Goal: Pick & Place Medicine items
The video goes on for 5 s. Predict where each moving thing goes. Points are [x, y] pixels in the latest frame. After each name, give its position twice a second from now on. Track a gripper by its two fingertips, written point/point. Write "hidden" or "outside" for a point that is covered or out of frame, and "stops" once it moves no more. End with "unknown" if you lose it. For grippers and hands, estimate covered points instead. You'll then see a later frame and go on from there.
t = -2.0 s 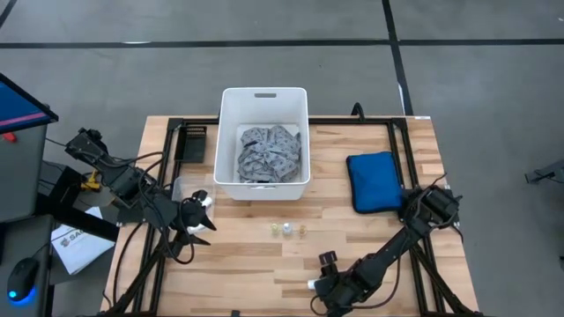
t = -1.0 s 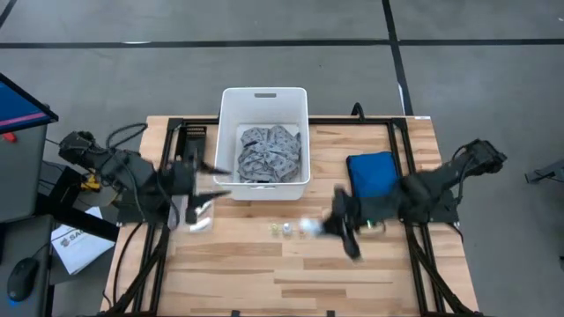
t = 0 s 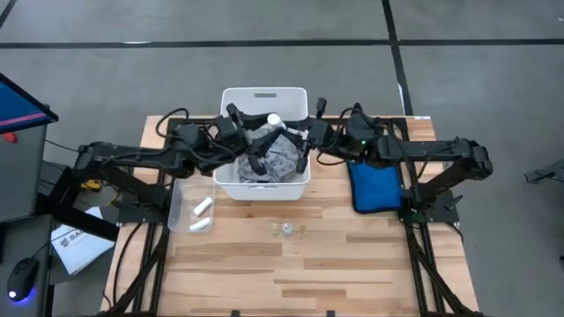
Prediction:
white gauze roll: [277, 122] [274, 126] [273, 124] [266, 122] [228, 147] hidden hidden hidden hidden hidden hidden
robot's left gripper: [276, 116]/[283, 129] [280, 113]/[285, 123] [281, 115]/[283, 119] [275, 112]/[276, 115] [237, 145]/[238, 147] [200, 222]/[201, 224] [198, 215]/[199, 218] [191, 212]/[192, 216] [195, 210]/[197, 217] [207, 220]/[208, 230] [214, 198]/[210, 210]
robot's right gripper: [276, 127]/[277, 123] [275, 131]/[276, 127] [275, 131]/[276, 126] [273, 136]/[277, 122] [282, 134]/[288, 116] [291, 142]/[296, 125] [292, 146]/[296, 129] [292, 147]/[297, 131] [292, 146]/[297, 130] [313, 182]/[316, 168] [320, 231]/[320, 217]

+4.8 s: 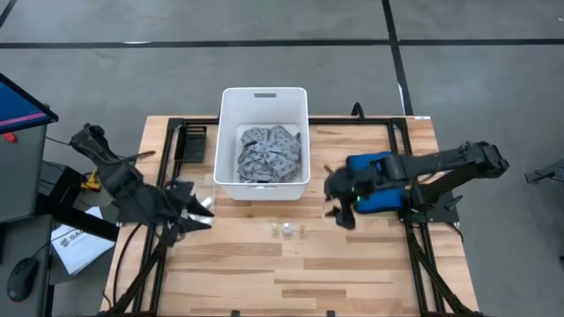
small bottle with orange cap: [302, 231] [302, 231] [302, 231] [302, 231] [303, 228] [286, 203] [264, 175] [243, 149] [241, 145] stops
robot's left gripper: [214, 216]/[211, 226] [210, 180]/[208, 193] [211, 178]/[210, 190] [211, 178]/[210, 190] [211, 177]/[210, 190] [212, 170]/[213, 183] [211, 150]/[225, 167] [227, 146]/[241, 164] [242, 133]/[254, 147] [245, 132]/[254, 142] [245, 130]/[251, 138]
robot's right gripper: [325, 214]/[325, 200] [309, 235]/[308, 220] [300, 238]/[300, 224] [300, 234]/[300, 226] [302, 233]/[302, 227] [291, 209]/[292, 203] [272, 167]/[274, 160] [250, 146]/[252, 139] [247, 142]/[248, 135] stops

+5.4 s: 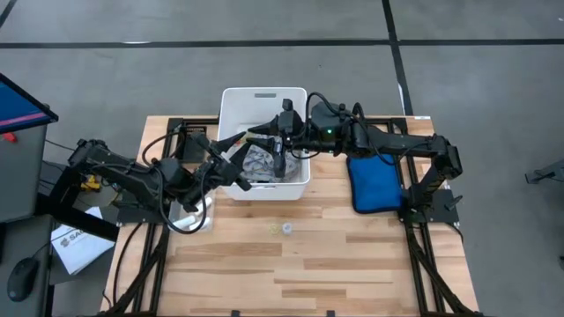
small bottle with orange cap: [242, 141] [242, 141] [242, 138] [219, 109] [196, 81] [182, 63] hidden hidden hidden hidden hidden
robot's left gripper: [245, 131]/[251, 137] [245, 131]/[250, 137] [243, 129]/[248, 135] [237, 124]/[243, 129] [190, 75]/[198, 77] [182, 61]/[189, 63] [184, 84]/[190, 85] [182, 95]/[188, 98] [183, 110]/[188, 113] [185, 120]/[190, 123] [186, 123]/[192, 127]
robot's right gripper: [247, 139]/[249, 131] [247, 139]/[249, 132] [247, 140]/[248, 132] [250, 141]/[251, 133] [274, 131]/[275, 122] [278, 132]/[279, 123] [279, 136]/[279, 127] stops

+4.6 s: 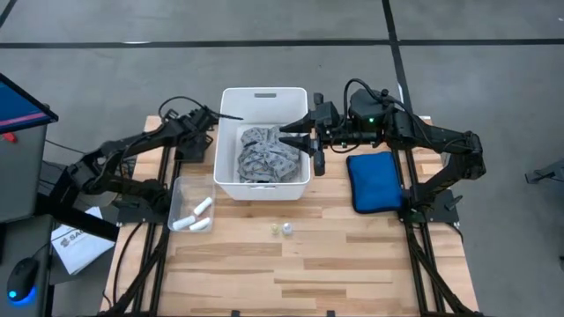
robot's left gripper: [185, 122]/[190, 125] [186, 123]/[192, 128] [187, 123]/[194, 129] [176, 108]/[186, 112] [209, 119]/[210, 128] [234, 224]/[227, 235] [226, 276]/[224, 288] [262, 239]/[263, 252] [277, 225]/[280, 235] [274, 219]/[277, 229] [275, 219]/[278, 230]
robot's right gripper: [280, 139]/[280, 131] [280, 139]/[280, 131] [280, 138]/[280, 130] [280, 135]/[280, 127] [280, 133]/[280, 125] [280, 143]/[281, 134] [285, 152]/[285, 144] [308, 135]/[308, 126] [317, 144]/[316, 135] [317, 148]/[316, 139] [318, 149]/[317, 140]

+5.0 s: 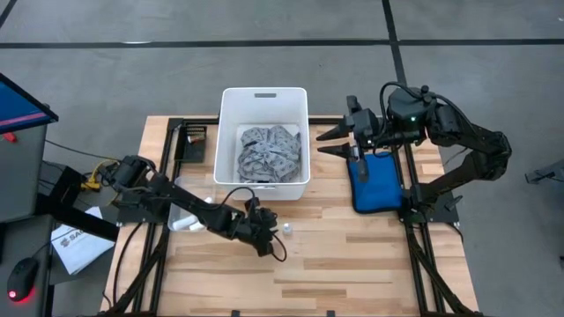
robot's left gripper: [275, 219]/[278, 230] [274, 222]/[277, 233] [275, 222]/[277, 229] [276, 225]/[277, 229] [249, 236]/[250, 240] [198, 204]/[201, 208] [184, 170]/[188, 170] [176, 152]/[180, 149] [185, 141]/[188, 138] [184, 139]/[189, 134] [193, 120]/[198, 114]
robot's right gripper: [318, 149]/[317, 140] [318, 150]/[317, 141] [318, 150]/[317, 141] [318, 151]/[317, 142] [318, 150]/[317, 141] [317, 137]/[317, 129] [317, 134]/[318, 125] stops

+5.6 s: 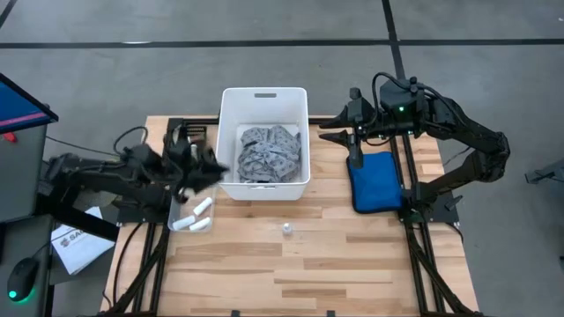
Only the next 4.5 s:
small white bottle with silver cap: [286, 229] [286, 229] [286, 229] [286, 229] [286, 229] [286, 229] [285, 229] [268, 237] [228, 238] [204, 224]
robot's left gripper: [229, 167]/[223, 175] [237, 248]/[235, 253] [268, 257]/[271, 263] [281, 233]/[287, 245] [281, 223]/[288, 236] [287, 220]/[294, 233] [288, 223]/[293, 231] [281, 232]/[284, 238] [226, 244]/[229, 251] [199, 207]/[205, 210]
robot's right gripper: [319, 136]/[320, 128] [321, 139]/[321, 131] [330, 142]/[330, 134] [341, 141]/[341, 133] [343, 141]/[343, 132] [344, 141]/[343, 133] [344, 142]/[344, 134] [345, 143]/[344, 135] [344, 142]/[344, 134] [339, 142]/[339, 134]

